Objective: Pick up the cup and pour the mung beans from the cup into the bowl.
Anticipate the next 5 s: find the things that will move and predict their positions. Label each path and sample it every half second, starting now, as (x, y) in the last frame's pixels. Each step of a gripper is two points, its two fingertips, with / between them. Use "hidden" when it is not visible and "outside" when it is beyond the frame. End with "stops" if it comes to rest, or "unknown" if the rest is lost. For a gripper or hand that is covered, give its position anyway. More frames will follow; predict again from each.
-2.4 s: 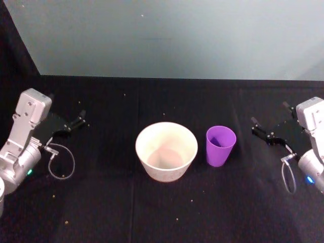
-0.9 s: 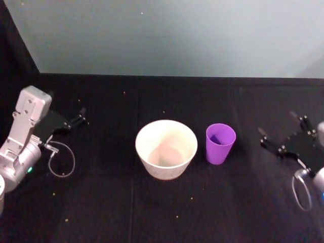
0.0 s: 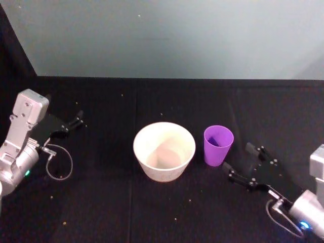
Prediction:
purple plastic cup: (218, 145) (218, 145) (217, 144) (218, 144) (225, 137) (243, 109) (251, 90) (253, 85) stops
right gripper: (225, 165)/(248, 146) (211, 153)/(234, 135) (203, 146)/(226, 128) (203, 144)/(224, 128) (210, 138)/(230, 124) (227, 107)/(248, 95) (234, 86)/(257, 75) (236, 81)/(259, 69) stops

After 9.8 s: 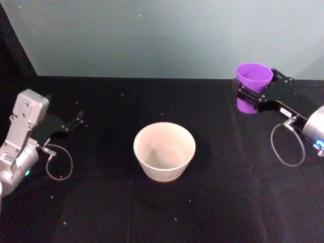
purple plastic cup: (253, 87) (253, 87) (253, 86) (253, 85) (253, 85) (255, 87) (255, 88) (255, 88) (255, 87) (238, 80) (217, 88)
right gripper: (235, 83)/(258, 71) (235, 83)/(258, 71) (235, 82)/(258, 70) (235, 80)/(258, 68) (236, 80)/(259, 68) (237, 82)/(261, 71) (237, 83)/(261, 71) (237, 83)/(261, 71) (237, 83)/(261, 71) (221, 77)/(243, 64) (202, 91)/(220, 71)

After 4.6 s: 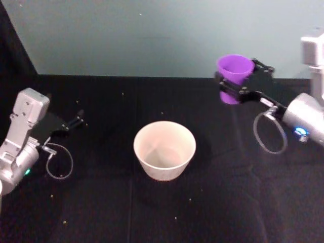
purple plastic cup: (234, 78) (213, 90) (199, 99) (199, 104) (199, 108) (199, 112) (199, 114) (199, 116) (201, 113) (199, 109) (201, 106)
green mung beans: hidden hidden (205, 103) (203, 109) (200, 114) (197, 119) (194, 123) (189, 129) (180, 140) (167, 152) (165, 155)
right gripper: (217, 75)/(239, 62) (198, 95)/(216, 74) (188, 108)/(200, 83) (190, 111)/(195, 88) (191, 114)/(190, 94) (193, 117)/(186, 98) (194, 119)/(184, 102) (195, 121)/(183, 105) (197, 118)/(184, 104) (196, 113)/(181, 100) (198, 110)/(182, 99)

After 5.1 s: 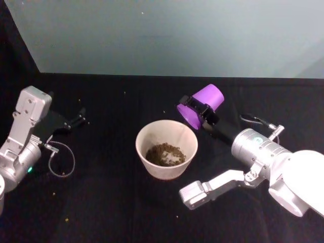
purple plastic cup: (201, 106) (205, 107) (209, 108) (217, 106) (226, 121) (224, 132) (219, 134) (216, 135) (214, 135) (215, 137) (216, 139)
right gripper: (199, 110)/(182, 99) (201, 111)/(187, 98) (203, 112)/(192, 97) (204, 117)/(217, 90) (210, 124)/(229, 107) (208, 131)/(230, 118) (203, 133)/(224, 120) (201, 133)/(222, 117) (199, 132)/(221, 114) (205, 127)/(228, 109) (211, 121)/(235, 104)

